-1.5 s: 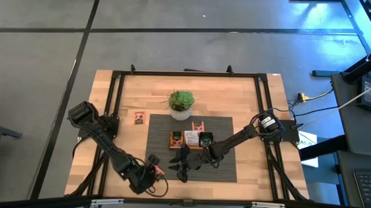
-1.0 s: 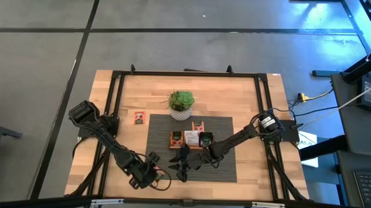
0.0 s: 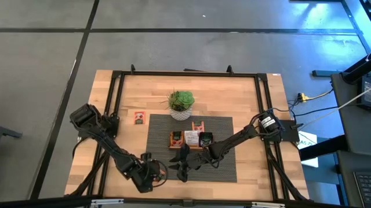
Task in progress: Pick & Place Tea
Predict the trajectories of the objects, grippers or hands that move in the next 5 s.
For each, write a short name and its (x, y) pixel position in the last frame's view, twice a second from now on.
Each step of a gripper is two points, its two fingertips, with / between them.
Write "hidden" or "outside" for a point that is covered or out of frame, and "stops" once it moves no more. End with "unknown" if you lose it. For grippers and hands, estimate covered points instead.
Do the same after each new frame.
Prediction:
robot's left gripper: (154, 171)/(155, 176) (155, 171)/(155, 176) (156, 171)/(155, 176) (156, 171)/(155, 177) (157, 169)/(157, 174) (160, 169)/(160, 174) (160, 169)/(160, 174) (159, 170)/(159, 175) (161, 175)/(160, 181) (165, 178)/(164, 184) (159, 172)/(159, 178)
robot's right gripper: (169, 167)/(170, 161) (170, 168)/(171, 163) (169, 174)/(170, 168) (165, 175)/(168, 170) (164, 173)/(167, 169) (163, 170)/(166, 167) (166, 168)/(167, 167) (165, 167)/(165, 167) (164, 166)/(164, 166) (165, 170)/(165, 170) (166, 173)/(166, 173)

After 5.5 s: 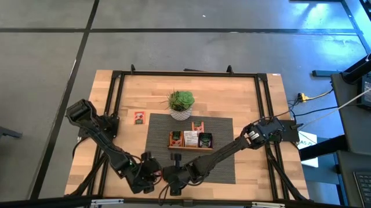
orange tea packet: (158, 174) hidden hidden hidden hidden hidden hidden (170, 177) (170, 175) (172, 172) hidden
robot's left gripper: (160, 171)/(161, 176) (160, 171)/(160, 177) (159, 172)/(159, 177) (157, 174)/(157, 177) (156, 176)/(156, 176) (162, 181)/(162, 181) (168, 175)/(168, 175) (169, 177)/(169, 177) (169, 177)/(169, 177) (159, 167)/(159, 173) (153, 178)/(151, 184)
robot's right gripper: (165, 174)/(165, 174) (164, 174)/(164, 174) (162, 174)/(162, 174) (161, 174)/(161, 174) (160, 174)/(160, 172) (175, 175)/(175, 165) (179, 182)/(179, 171) (173, 181)/(174, 173) (173, 177)/(174, 177) (182, 159)/(182, 158) (179, 140)/(179, 140)

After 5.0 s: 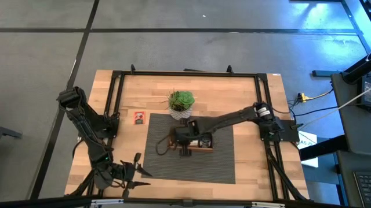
orange tea packet: (139, 118) (139, 118) (139, 118) (139, 118) hidden hidden (137, 153) (137, 163) (140, 174) (147, 177) (156, 178)
robot's left gripper: (153, 178)/(151, 184) (153, 176)/(151, 182) (153, 175)/(151, 181) (154, 138)/(156, 142) (141, 116)/(145, 119) (139, 122)/(142, 124) (138, 144)/(141, 146) (133, 171)/(135, 174) (136, 176)/(136, 180) (144, 181)/(143, 186) (154, 180)/(154, 185)
robot's right gripper: (179, 140)/(179, 140) (179, 142)/(179, 142) (178, 143)/(178, 139) (184, 132)/(185, 127) (187, 143)/(188, 138) (186, 144)/(187, 139) (186, 145)/(186, 139) (179, 146)/(180, 140) (162, 160)/(162, 154) (163, 166)/(163, 161) (166, 169)/(167, 165)

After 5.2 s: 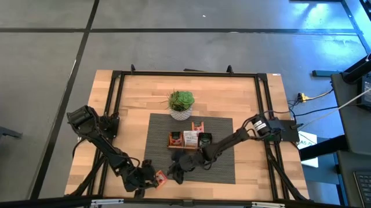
robot's left gripper: (155, 180)/(155, 185) (159, 176)/(159, 181) (159, 177)/(159, 181) (159, 177)/(159, 182) (159, 178)/(158, 182) (158, 178)/(157, 183) (158, 177)/(158, 182) (158, 177)/(159, 182) (159, 176)/(160, 180) (159, 176)/(161, 180) (161, 175)/(163, 179)

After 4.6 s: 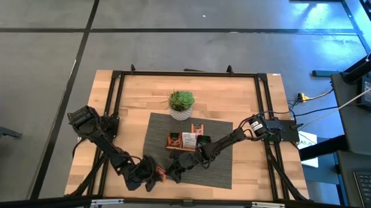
orange tea packet: (160, 173) (161, 173) (164, 172) (166, 172) (168, 171) (167, 170) (166, 170) (162, 168) stops
robot's left gripper: (160, 176)/(161, 179) (161, 175)/(163, 179) (159, 179)/(159, 183) (160, 176)/(159, 181) (166, 168)/(166, 173) (168, 167)/(168, 172) (169, 170)/(169, 170) (164, 170)/(164, 170) (158, 163)/(158, 164) (153, 169)/(153, 170) (156, 167)/(156, 168)
robot's right gripper: (165, 174)/(166, 171) (166, 172)/(166, 171) (166, 171)/(166, 171) (175, 172)/(175, 172) (174, 169)/(174, 169) (171, 169)/(171, 169) (171, 169)/(171, 169) (179, 167)/(178, 163) (177, 168)/(176, 164) (173, 167)/(172, 162) (168, 166)/(167, 156)

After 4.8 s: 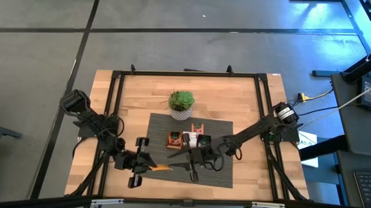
orange tea packet: (160, 168) (160, 166) (161, 165) (164, 161) (164, 161) (163, 157) (172, 146) (173, 145) (174, 143) stops
robot's left gripper: (156, 168)/(155, 169) (155, 166)/(155, 167) (156, 166)/(156, 166) (160, 160)/(160, 160) (161, 160)/(160, 161) (160, 152)/(160, 159) (147, 149)/(149, 156) (157, 184)/(153, 191) (155, 175)/(153, 180) stops
robot's right gripper: (169, 165)/(167, 158) (172, 176)/(167, 161) (170, 169)/(167, 154) (169, 165)/(168, 157) (168, 158)/(168, 157) (167, 156)/(167, 156) (173, 147)/(173, 147) (179, 138)/(179, 138) (180, 140)/(180, 140) (181, 141)/(181, 140) (181, 141)/(181, 137)

